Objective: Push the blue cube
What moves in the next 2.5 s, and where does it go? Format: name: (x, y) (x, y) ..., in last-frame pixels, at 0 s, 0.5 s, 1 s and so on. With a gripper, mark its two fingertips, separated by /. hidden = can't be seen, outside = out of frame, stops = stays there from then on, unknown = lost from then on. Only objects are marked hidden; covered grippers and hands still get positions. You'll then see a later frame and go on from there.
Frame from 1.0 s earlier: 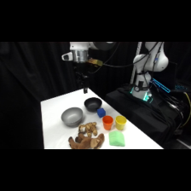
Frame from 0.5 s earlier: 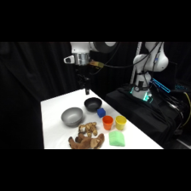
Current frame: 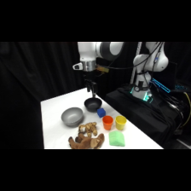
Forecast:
black two-finger robot gripper: (94, 97)/(89, 92) (97, 100)/(93, 94) (100, 102)/(97, 97) (101, 107)/(99, 101) (102, 110)/(100, 105) (100, 105)/(98, 100)

